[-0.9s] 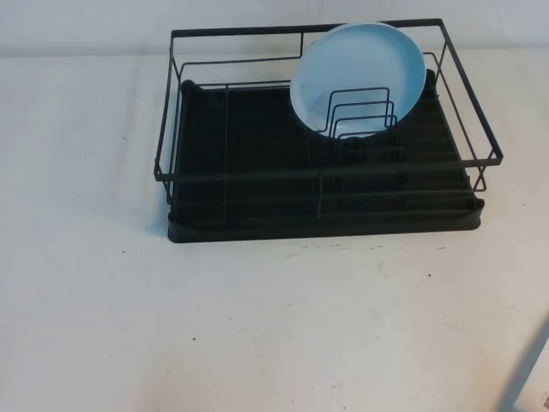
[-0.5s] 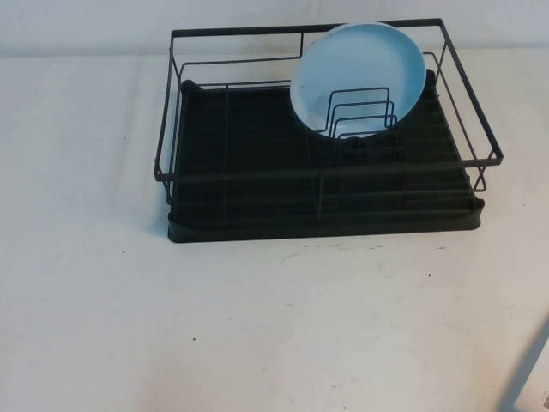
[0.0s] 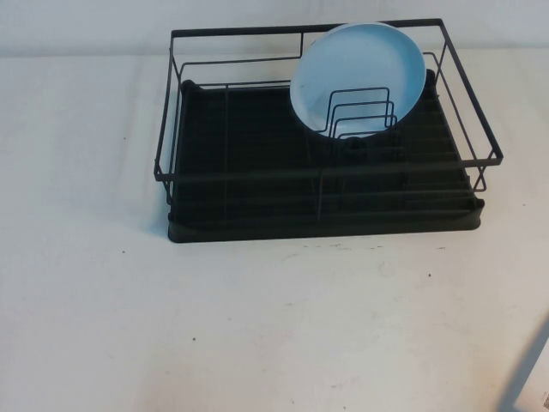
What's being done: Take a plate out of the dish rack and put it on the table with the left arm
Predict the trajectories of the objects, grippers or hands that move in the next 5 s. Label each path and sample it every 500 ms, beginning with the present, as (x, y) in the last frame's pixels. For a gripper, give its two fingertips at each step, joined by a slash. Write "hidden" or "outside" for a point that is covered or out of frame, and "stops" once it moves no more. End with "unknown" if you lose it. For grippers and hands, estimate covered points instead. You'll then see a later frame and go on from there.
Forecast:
light blue plate: (358, 81) (358, 81) (358, 81) (358, 81) (358, 81) (358, 81) (358, 81) (359, 78) (361, 74) (354, 29) (317, 11)
robot's left gripper: outside outside outside outside (253, 12)/(265, 23) outside/(319, 22) (305, 27)/(327, 52) (310, 45)/(331, 66) (318, 58)/(322, 63) outside outside

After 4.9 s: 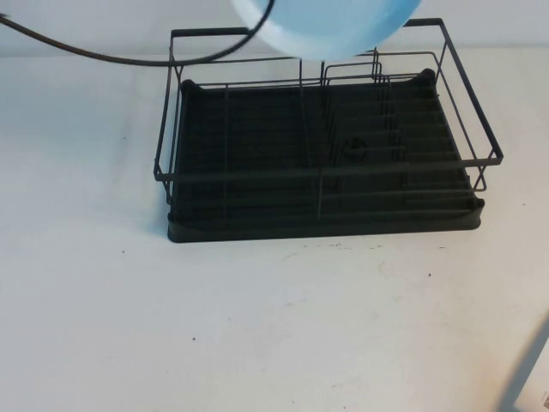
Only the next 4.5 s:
light blue plate: (325, 0) (284, 57) (278, 283) (289, 297) (287, 313) stops
robot's left gripper: outside (214, 28)/(217, 29) (209, 252)/(213, 253) (230, 283)/(234, 283) (216, 294)/(237, 295) (180, 197)/(181, 198) (86, 258)/(86, 258) outside outside outside

